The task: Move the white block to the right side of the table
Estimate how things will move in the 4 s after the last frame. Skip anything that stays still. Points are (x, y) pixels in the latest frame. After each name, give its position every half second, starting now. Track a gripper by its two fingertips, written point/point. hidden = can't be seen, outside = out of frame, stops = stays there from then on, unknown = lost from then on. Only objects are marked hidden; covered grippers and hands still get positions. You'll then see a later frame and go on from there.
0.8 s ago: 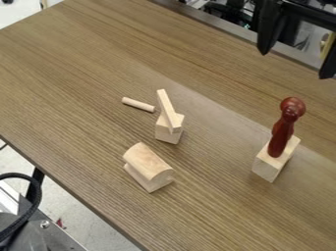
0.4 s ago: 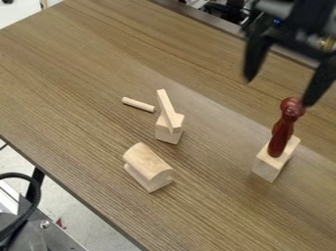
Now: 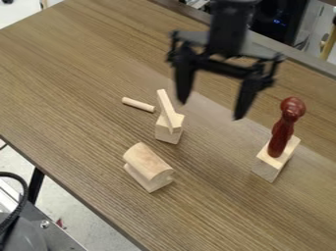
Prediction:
light wooden cube: (170, 128) (170, 128) (170, 128) (170, 127) (174, 118) (178, 109) (191, 106) (209, 143) (219, 165)
rectangular wooden stick: (169, 111) (169, 111) (169, 111) (169, 109) (174, 100) (179, 92) (192, 89) (209, 125) (220, 146)
black robot gripper: (182, 104)/(237, 119) (162, 111)/(213, 121) (146, 116)/(194, 121) (143, 122)/(188, 126) (151, 116)/(191, 120) (160, 110)/(195, 113) (174, 110)/(207, 112) (189, 146)/(226, 149) (198, 168)/(237, 171)

